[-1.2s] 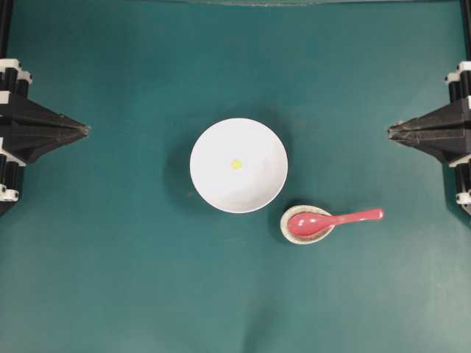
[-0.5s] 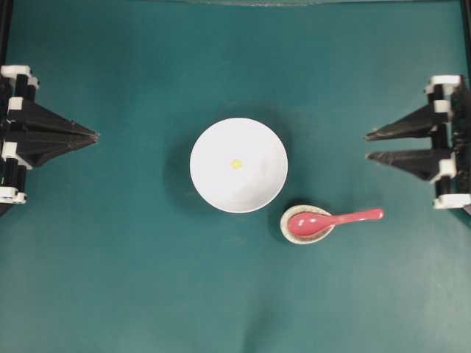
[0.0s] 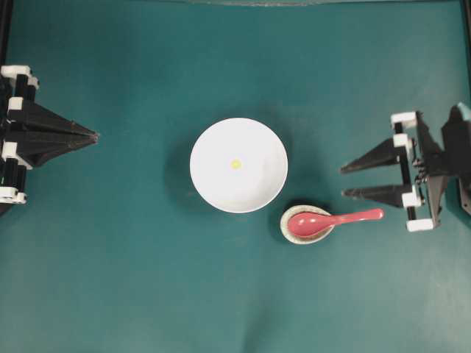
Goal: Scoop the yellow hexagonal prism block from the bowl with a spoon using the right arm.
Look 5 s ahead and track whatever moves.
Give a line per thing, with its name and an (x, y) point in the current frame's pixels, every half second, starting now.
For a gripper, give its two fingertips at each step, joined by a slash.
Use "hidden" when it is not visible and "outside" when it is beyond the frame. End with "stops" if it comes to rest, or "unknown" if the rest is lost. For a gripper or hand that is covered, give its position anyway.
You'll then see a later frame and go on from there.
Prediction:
red spoon: (331, 221) (331, 221) (331, 221) (331, 221) (330, 222) (325, 226) (311, 206) (289, 166) (277, 154) (274, 157) (268, 159)
robot's left gripper: (96, 131)/(95, 139) (103, 134)/(102, 141) (104, 134)/(104, 142) (104, 134)/(104, 142) (104, 134)/(104, 142) (104, 135)/(104, 142) (103, 134)/(103, 142) (107, 135)/(106, 143) stops
robot's right gripper: (350, 203)/(344, 161) (354, 230)/(346, 192) (347, 234)/(341, 198) (347, 235)/(342, 199) (345, 230)/(342, 205) (342, 233)/(338, 207) (331, 220)/(328, 193) (302, 172)/(305, 146) (287, 159)/(292, 135) (285, 163)/(291, 140) (275, 165)/(280, 142)

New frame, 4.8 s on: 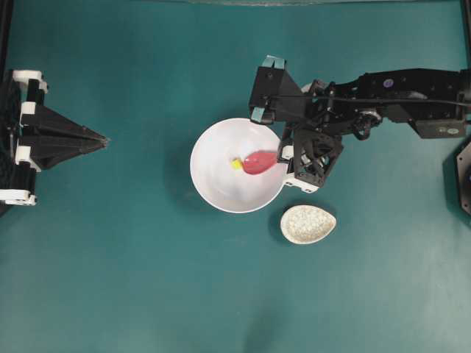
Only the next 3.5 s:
red spoon: (273, 159) (259, 160) (249, 160) (241, 159) (234, 155) (230, 137) (237, 121) (252, 109)
yellow hexagonal prism block: (236, 164) (224, 165) (215, 164) (206, 163) (201, 157) (199, 139) (211, 122) (234, 108)
robot's right gripper: (280, 163)/(286, 140) (263, 166)/(268, 143) (248, 162)/(254, 139) (243, 164)/(249, 140) (238, 161)/(244, 137) (239, 152)/(245, 127) (272, 119)/(277, 90) (278, 122)/(283, 94)

